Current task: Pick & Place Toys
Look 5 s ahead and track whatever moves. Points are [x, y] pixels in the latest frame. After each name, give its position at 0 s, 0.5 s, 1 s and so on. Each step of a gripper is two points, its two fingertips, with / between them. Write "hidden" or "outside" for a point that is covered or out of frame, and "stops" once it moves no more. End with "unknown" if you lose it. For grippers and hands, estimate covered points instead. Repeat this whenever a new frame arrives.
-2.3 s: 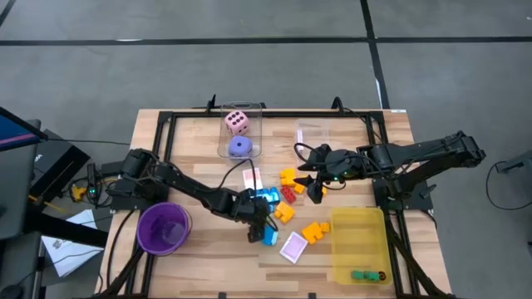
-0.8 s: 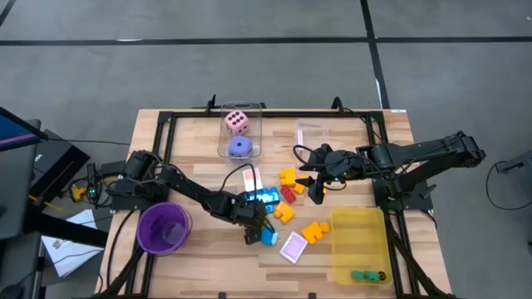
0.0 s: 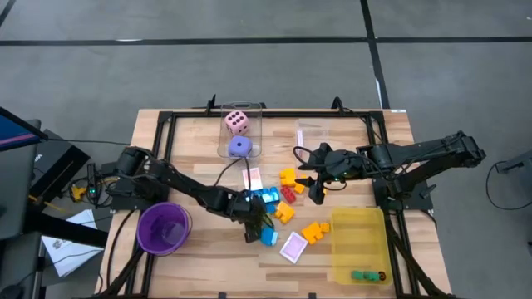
light green toy brick: [265, 221] [267, 209] [258, 217] [252, 227] [250, 237] [249, 240] [250, 240] [250, 241] [250, 240] [258, 225] [270, 193]
robot's left gripper: [259, 215]/[262, 222] [264, 208]/[265, 215] [257, 212]/[259, 218] [248, 224]/[250, 231] [248, 229]/[249, 241] [252, 224]/[249, 239] [250, 228]/[246, 242] [249, 234]/[245, 245] [247, 241]/[245, 249] [255, 224]/[255, 229] [268, 197]/[268, 198]
robot's right gripper: [295, 180]/[298, 169] [292, 179]/[293, 166] [290, 179]/[292, 166] [291, 178]/[292, 165] [290, 177]/[292, 164] [290, 177]/[292, 164] [290, 177]/[293, 165] [290, 177]/[293, 165] [290, 178]/[292, 166] [286, 186]/[286, 173] [283, 186]/[282, 172]

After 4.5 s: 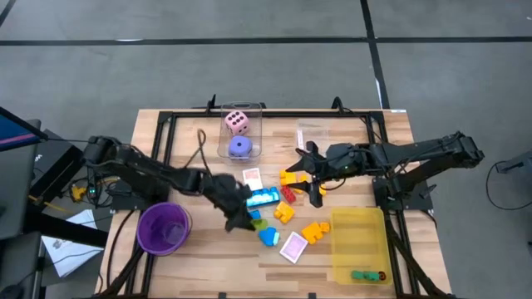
light green toy brick: [258, 225] [270, 193] [271, 186] [271, 187] [271, 189] [271, 190] [270, 190] [269, 189] [271, 192] [295, 199] [321, 209]
robot's left gripper: [255, 224]/[255, 229] [268, 197]/[268, 198] [270, 190]/[269, 191] [270, 191]/[269, 191] [270, 194]/[268, 194] [270, 194]/[268, 194] [269, 194]/[268, 194] [270, 192]/[268, 193] [272, 177]/[269, 181] [267, 160]/[264, 165] [249, 144]/[244, 154]
robot's right gripper: [286, 186]/[286, 173] [283, 186]/[282, 172] [281, 184]/[280, 168] [272, 192]/[270, 177] [274, 194]/[271, 179] [275, 195]/[272, 180] [274, 192]/[273, 185] [274, 190]/[273, 185] [277, 192]/[276, 188] [296, 199]/[296, 195] [325, 210]/[325, 206]

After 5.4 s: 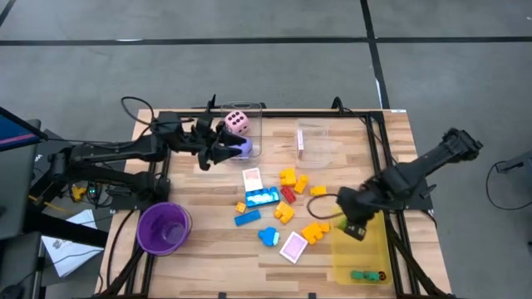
light green toy brick: [345, 223] hidden hidden hidden hidden hidden hidden hidden hidden [341, 266] [343, 267]
robot's right gripper: [349, 224]/[351, 220] [368, 241]/[371, 238] [361, 259]/[365, 257] [355, 266]/[359, 265] [349, 270]/[353, 269] [348, 270]/[353, 269] [348, 268]/[352, 267] [348, 268]/[351, 265] [350, 270]/[353, 267] [348, 266]/[350, 262] [352, 269]/[354, 265]

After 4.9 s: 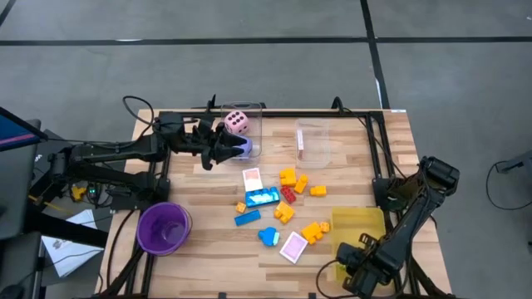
robot's right gripper: [352, 268]/[353, 264] [352, 270]/[352, 266] [349, 280]/[349, 274] [350, 276]/[349, 268] [349, 279]/[349, 269] [351, 250]/[353, 243] [345, 228]/[345, 228] [339, 224]/[339, 224] [336, 215]/[336, 215] stops

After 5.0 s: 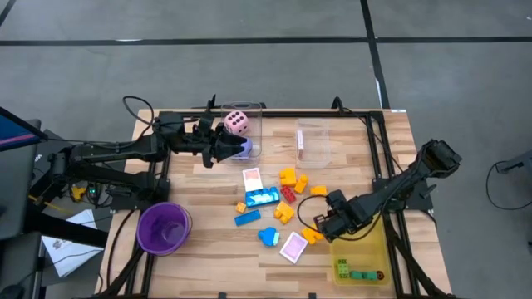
robot's left gripper: [247, 141]/[245, 148] [247, 141]/[245, 148] [247, 140]/[245, 147] [247, 138]/[246, 145] [248, 142]/[248, 151] [246, 157]/[248, 167] [248, 183]/[252, 193] [248, 205]/[251, 216] [247, 218]/[247, 231] [255, 207]/[256, 223] [282, 192]/[283, 209]
robot's right gripper: [333, 216]/[333, 216] [337, 199]/[337, 199] [332, 178]/[332, 178] [336, 173]/[337, 173] [336, 169]/[338, 166] [332, 167]/[338, 159] [332, 165]/[338, 156] [332, 165]/[338, 156] [332, 165]/[338, 156] [332, 167]/[338, 158] [332, 170]/[338, 160]

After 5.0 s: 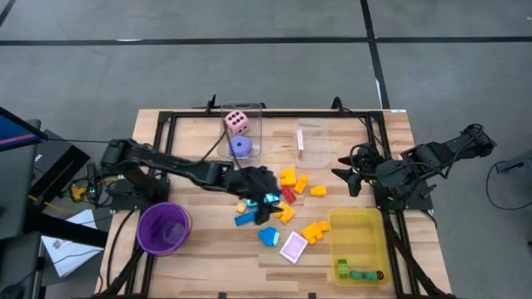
large blue toy brick: [262, 197] [262, 197] [262, 197] [262, 197] [262, 197] [258, 198] [252, 199] stops
small orange toy brick: [240, 208] [240, 208] [240, 208] [240, 208] [240, 208] [237, 208] [231, 210] stops
robot's left gripper: [282, 192]/[283, 209] [308, 174]/[311, 191] [296, 184]/[294, 200] [293, 188]/[285, 199] [292, 188]/[284, 198] [291, 190]/[283, 198] [284, 191]/[277, 200] [289, 194]/[284, 204] [286, 194]/[282, 205] [284, 196]/[282, 203] [287, 188]/[286, 195]

